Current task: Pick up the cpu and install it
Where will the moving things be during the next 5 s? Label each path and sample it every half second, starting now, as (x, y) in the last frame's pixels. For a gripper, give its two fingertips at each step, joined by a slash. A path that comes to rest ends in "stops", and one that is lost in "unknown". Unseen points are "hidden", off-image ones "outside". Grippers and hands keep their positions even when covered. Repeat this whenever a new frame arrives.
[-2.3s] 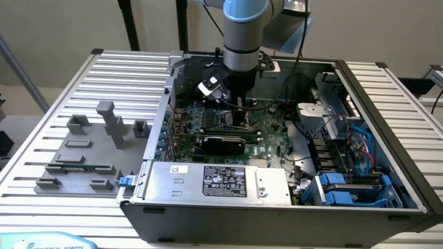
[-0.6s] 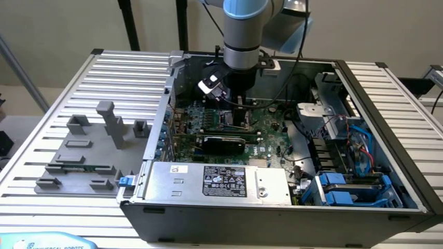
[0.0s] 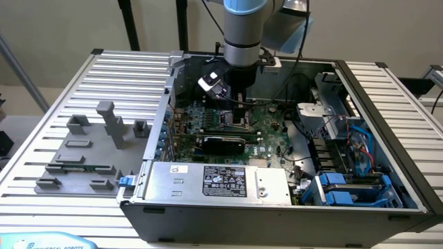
gripper: (237, 124)/(236, 113) (237, 120)/(236, 115) (236, 117)/(236, 117) (236, 117)/(236, 117) (236, 117)/(236, 117) (236, 117)/(236, 117) (237, 117)/(237, 117) (245, 114)/(245, 113) (255, 110)/(255, 109) (264, 106)/(264, 106) (273, 106)/(273, 106)

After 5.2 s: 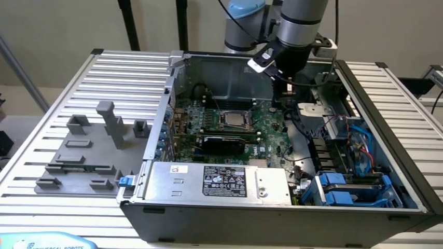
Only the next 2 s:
gripper: (276, 107)/(276, 107) (276, 110)/(276, 109) (273, 111)/(273, 111) (268, 111)/(268, 111) (262, 111)/(262, 111)

